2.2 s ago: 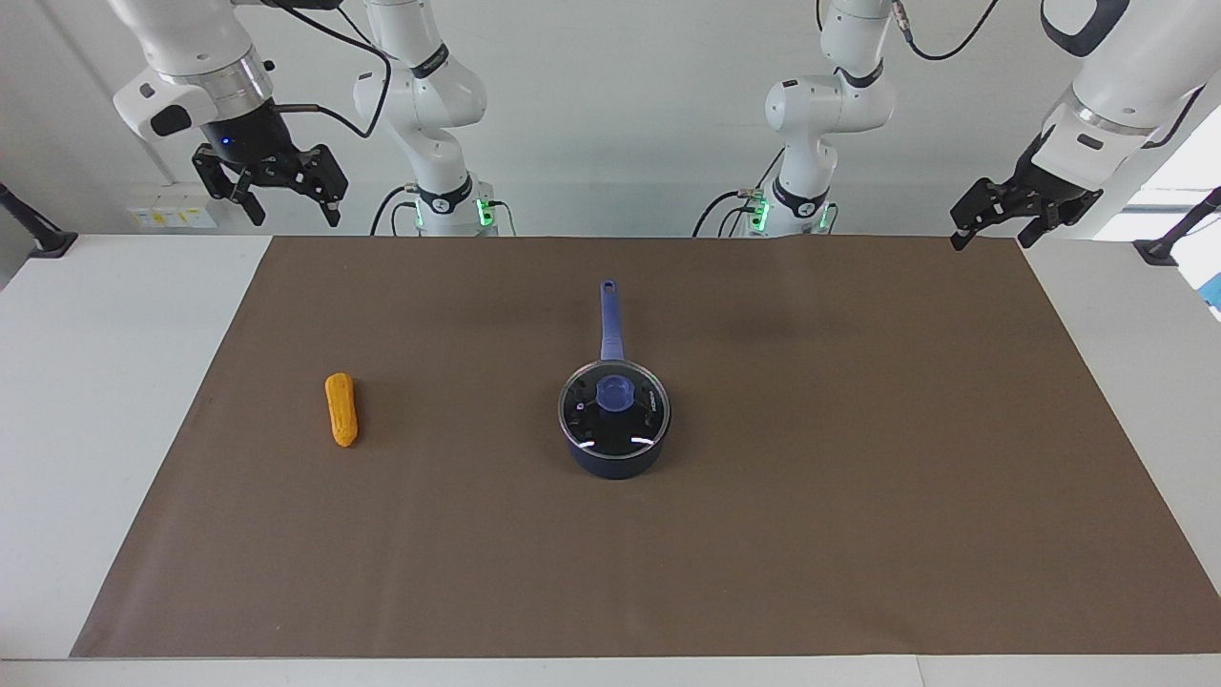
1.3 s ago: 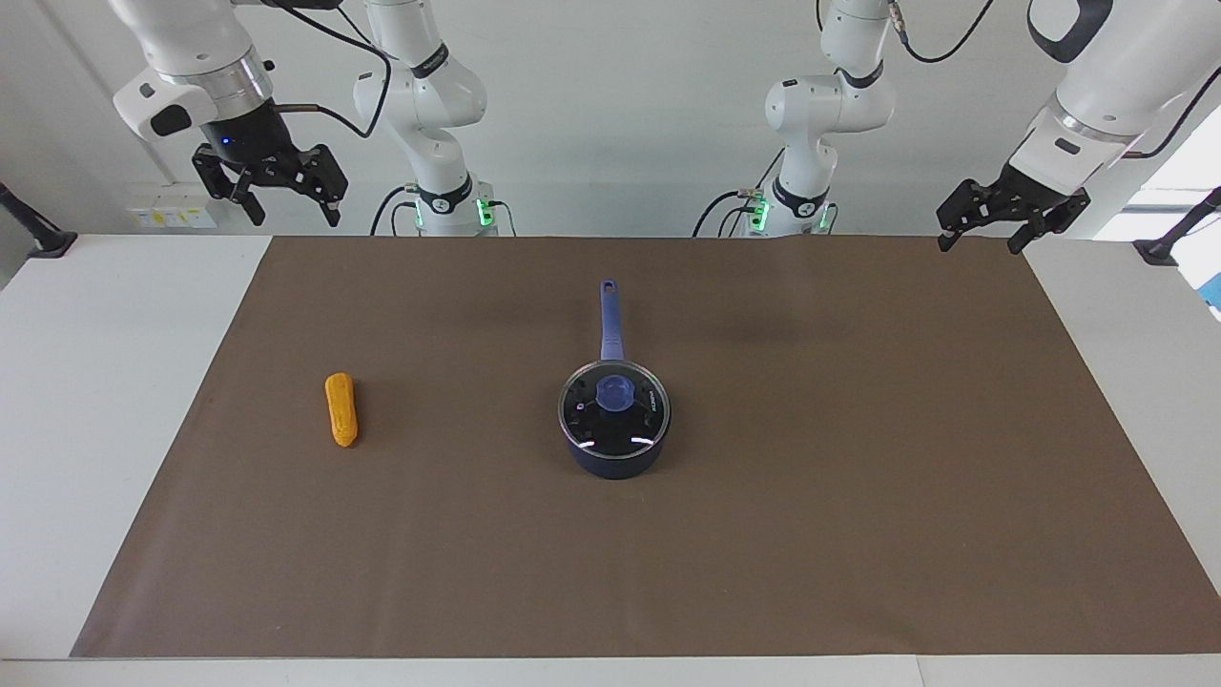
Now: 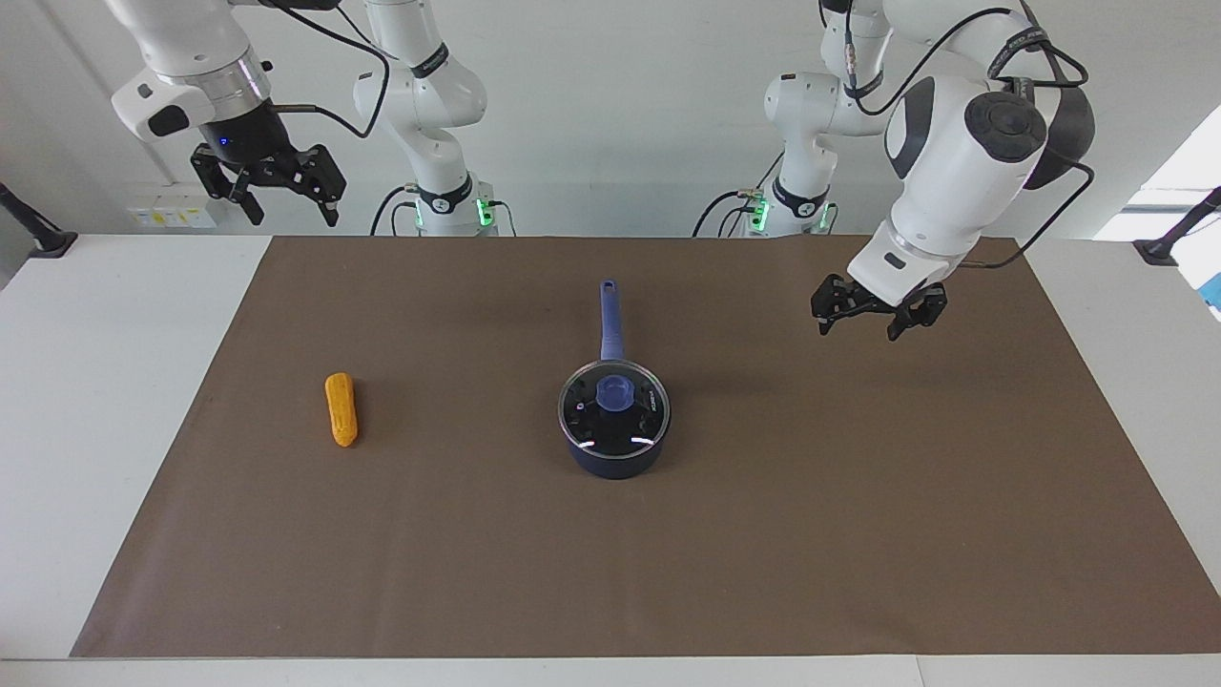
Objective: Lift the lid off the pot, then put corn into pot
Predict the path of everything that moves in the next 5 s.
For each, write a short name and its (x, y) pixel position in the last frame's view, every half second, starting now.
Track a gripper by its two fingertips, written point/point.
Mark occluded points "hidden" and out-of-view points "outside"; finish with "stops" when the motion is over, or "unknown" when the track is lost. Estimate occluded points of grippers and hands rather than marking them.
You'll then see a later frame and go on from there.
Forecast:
robot's left gripper: (828, 329)/(892, 334) (760, 352)/(820, 350) (679, 364)/(735, 358) (642, 362)/(699, 358) (612, 367)/(669, 368) (595, 392)/(651, 394) (595, 403)/(652, 404) (595, 400)/(643, 402) stops
robot's right gripper: (261, 220)/(330, 221) (244, 223)/(314, 223) (260, 313)/(325, 306) (292, 403)/(349, 391) (305, 416)/(358, 397) (314, 420)/(361, 402) (330, 417)/(350, 409) stops

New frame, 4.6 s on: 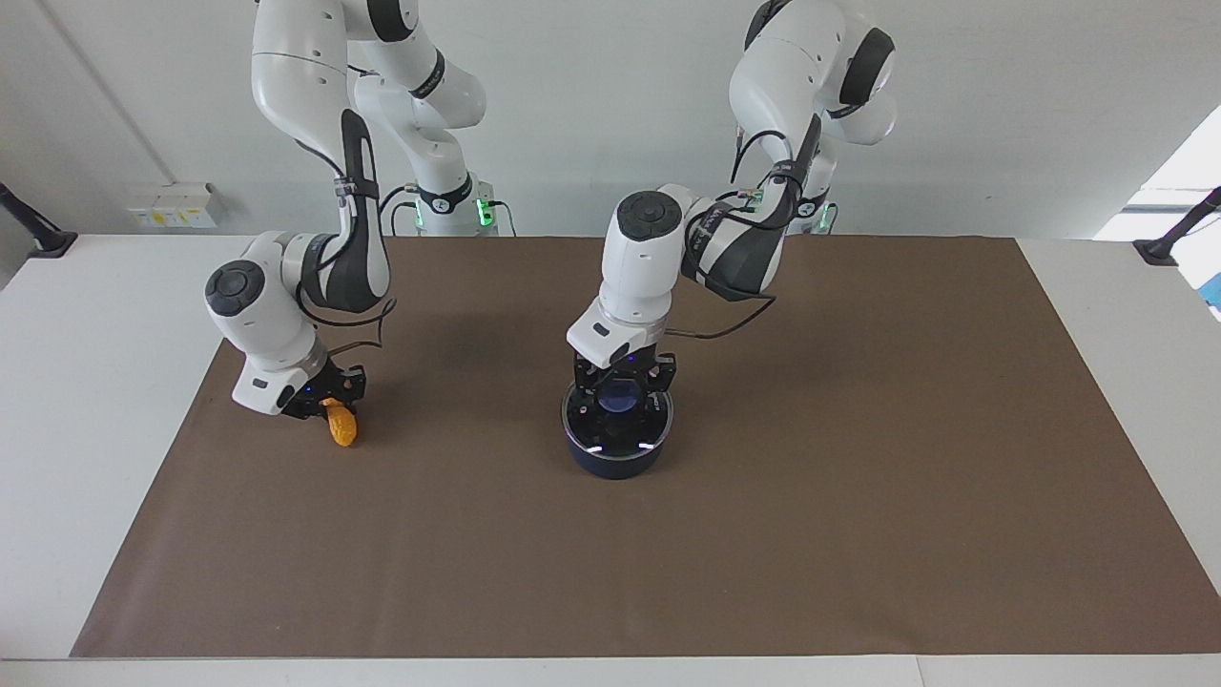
glass lid with blue knob: (618, 408) (618, 408) (618, 406) (679, 394) (774, 387) (830, 388) (856, 387) (883, 390) (904, 392) stops
yellow corn cob: (338, 410) (338, 410) (329, 413) (322, 368) (383, 331) (480, 357) (533, 386) (575, 406) (613, 420) stops
robot's left gripper: (597, 401)/(639, 403) (599, 402)/(635, 403) (604, 389)/(641, 390) (660, 366)/(700, 365) (760, 374)/(800, 376) (816, 379)/(855, 382) (876, 375)/(913, 377) (898, 383)/(931, 386) stops
robot's right gripper: (330, 418)/(351, 410) (330, 418)/(351, 410) (312, 410)/(336, 405) (311, 343)/(336, 340) (362, 324)/(388, 323) (493, 353)/(517, 355) (562, 396)/(586, 400) (596, 416)/(618, 418) (604, 417)/(626, 419) stops

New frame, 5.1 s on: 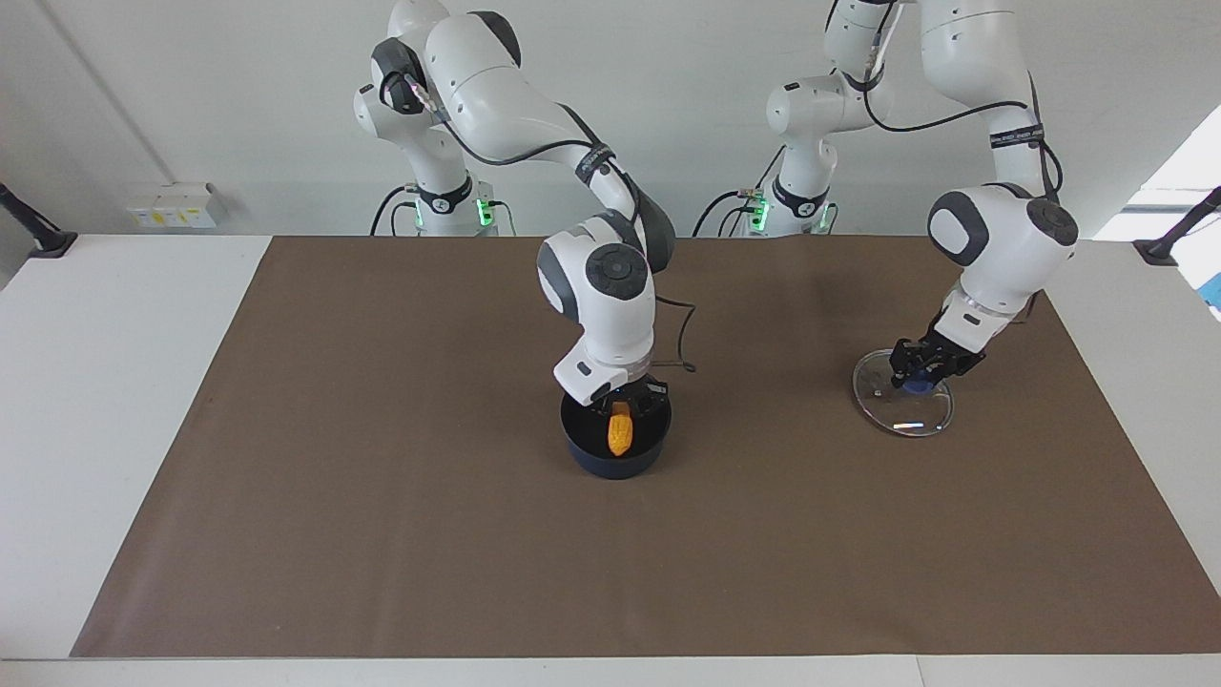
robot's left gripper: (897, 387)/(931, 387) (908, 387)/(956, 388) (922, 373)/(976, 375) (927, 345)/(985, 346) (930, 299)/(990, 299) (915, 268)/(979, 270) (937, 263)/(1000, 263) (936, 255)/(999, 255) (939, 244)/(1004, 247) stops
robot's right gripper: (608, 421)/(629, 422) (604, 421)/(632, 423) (594, 411)/(647, 414) (565, 362)/(626, 365) (471, 312)/(540, 309) (341, 242)/(413, 241) (309, 214)/(380, 215) (286, 222)/(358, 221) stops

